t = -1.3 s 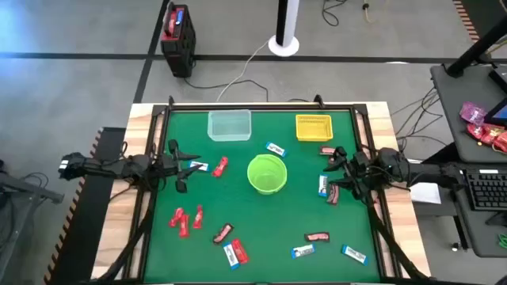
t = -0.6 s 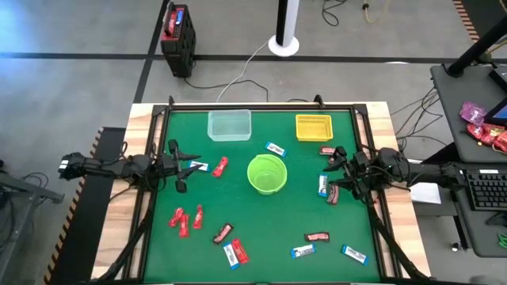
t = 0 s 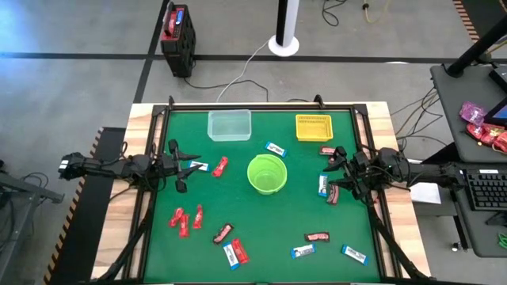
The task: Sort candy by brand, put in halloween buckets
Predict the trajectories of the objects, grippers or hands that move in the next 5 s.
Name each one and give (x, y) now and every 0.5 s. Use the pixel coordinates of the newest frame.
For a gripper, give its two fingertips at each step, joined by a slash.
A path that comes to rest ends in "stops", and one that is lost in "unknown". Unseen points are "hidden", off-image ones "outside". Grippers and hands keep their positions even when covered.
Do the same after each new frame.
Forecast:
robot's left gripper: (201, 158)/(203, 165) (201, 158)/(203, 165) (201, 158)/(203, 165) (201, 158)/(203, 165) (192, 148)/(193, 154) (195, 149)/(194, 153) (204, 152)/(205, 157) (205, 144)/(207, 150) stops
robot's right gripper: (326, 183)/(321, 173) (326, 183)/(321, 172) (326, 183)/(321, 172) (326, 183)/(321, 171) (323, 170)/(319, 160) (327, 167)/(334, 164) (324, 174)/(333, 170) (318, 178)/(327, 174) (318, 183)/(327, 179) (318, 181)/(321, 180) (317, 178)/(318, 178)

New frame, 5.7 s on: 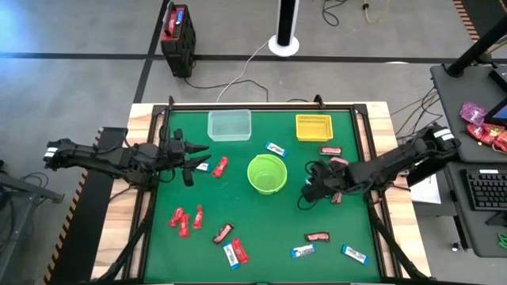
blue and white candy bar: (314, 187) (313, 185) (314, 185) (311, 188) (311, 188) (311, 176) (295, 167) (276, 168) (268, 171) (268, 175) (268, 178)
robot's left gripper: (210, 148)/(212, 155) (212, 150)/(214, 157) (213, 151)/(215, 158) (214, 151)/(215, 158) (214, 151)/(215, 158) (214, 150)/(216, 157) (218, 153)/(220, 159) (220, 155)/(222, 161) (223, 161)/(224, 167) (227, 175)/(228, 181) (223, 169)/(226, 174)
robot's right gripper: (308, 181)/(308, 181) (311, 186)/(312, 184) (308, 189)/(314, 181) (308, 190)/(312, 186) (307, 190)/(309, 187) (306, 176)/(309, 173) (290, 167)/(292, 163) (268, 167)/(270, 163) (262, 172)/(266, 162) (279, 165)/(284, 155) (286, 163)/(292, 152)

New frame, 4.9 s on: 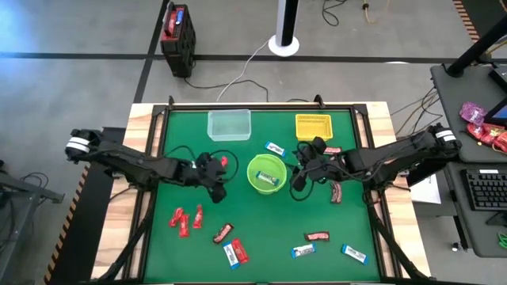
red candy bar: (220, 166) (220, 166) (222, 166) (222, 168) (224, 152) (224, 132) (225, 122) (228, 128) (231, 132) stops
robot's left gripper: (226, 173)/(229, 179) (217, 162)/(222, 169) (219, 164)/(224, 171) (221, 169)/(222, 170) (226, 157)/(226, 158) (222, 126)/(222, 126) (225, 123)/(225, 125) (223, 121)/(225, 126) (226, 118)/(229, 124) (225, 126)/(227, 134) (223, 125)/(224, 132)
robot's right gripper: (286, 163)/(292, 153) (285, 164)/(292, 152) (285, 164)/(293, 152) (285, 164)/(292, 153) (285, 164)/(292, 153) (283, 158)/(290, 147) (293, 150)/(298, 139) (298, 148)/(300, 137) (293, 156)/(294, 147) (288, 158)/(289, 147) (285, 158)/(286, 146)

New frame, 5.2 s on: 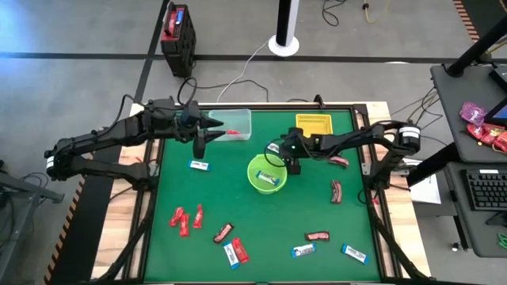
blue and white candy bar: (276, 149) (276, 149) (279, 150) (283, 151) (283, 150) (282, 150) (282, 150) (290, 151) (297, 151) hidden hidden
robot's right gripper: (281, 157)/(282, 145) (282, 156)/(283, 148) (283, 152)/(283, 152) (292, 147)/(292, 147) (290, 153)/(291, 153) (290, 157)/(292, 152) (286, 160)/(291, 151) (288, 158)/(288, 157) (299, 158)/(299, 158) (309, 173)/(309, 172) (307, 167)/(312, 164)

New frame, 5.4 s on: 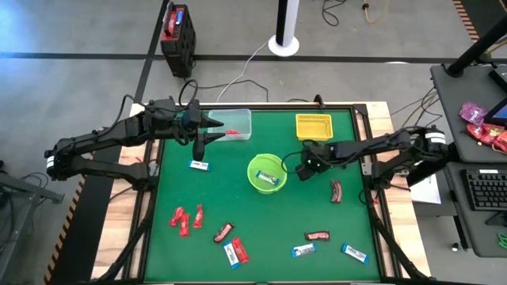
blue and white candy bar: hidden hidden hidden (276, 167) (269, 179) stops
brown candy bar: (223, 233) (223, 233) (223, 233) (223, 233) (223, 233) (223, 233) (223, 233) (223, 233) (223, 231) (227, 225) (237, 199)
robot's left gripper: (224, 125)/(225, 134) (224, 127)/(225, 135) (225, 146)/(225, 155) (220, 167)/(220, 176) (219, 189)/(220, 197) (222, 214)/(224, 222) (219, 219)/(222, 231) (219, 227)/(222, 241) (220, 229)/(222, 241) (223, 226)/(224, 230) (239, 192)/(240, 195)
robot's right gripper: (305, 170)/(312, 167) (306, 170)/(306, 170) (299, 158)/(299, 158) (276, 166)/(277, 163) (277, 171)/(279, 163) (284, 191)/(285, 181) (283, 189)/(285, 179) (283, 189)/(285, 179) (283, 188)/(286, 178) (282, 194)/(283, 183) (260, 200)/(260, 189)

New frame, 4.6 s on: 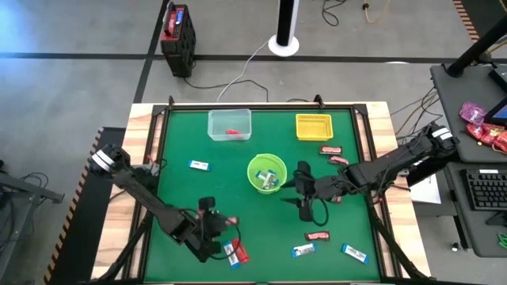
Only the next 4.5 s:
brown candy bar: (227, 223) (238, 197) (241, 192) (242, 192) hidden hidden hidden (312, 132) hidden (314, 133)
robot's left gripper: (228, 218)/(228, 221) (239, 190)/(240, 193) (242, 189)/(243, 192) (242, 188)/(243, 194) (238, 181)/(242, 194) (227, 176)/(230, 188) (218, 170)/(219, 182) (212, 169)/(214, 181) (214, 162)/(217, 174) (216, 164)/(219, 175)
robot's right gripper: (280, 198)/(280, 187) (258, 197)/(259, 186) (248, 195)/(249, 186) (247, 193)/(247, 191) (264, 171)/(264, 170) (315, 124)/(316, 123) (306, 120)/(308, 119) (308, 123)/(315, 120) (301, 157)/(306, 154) (324, 193)/(332, 188)

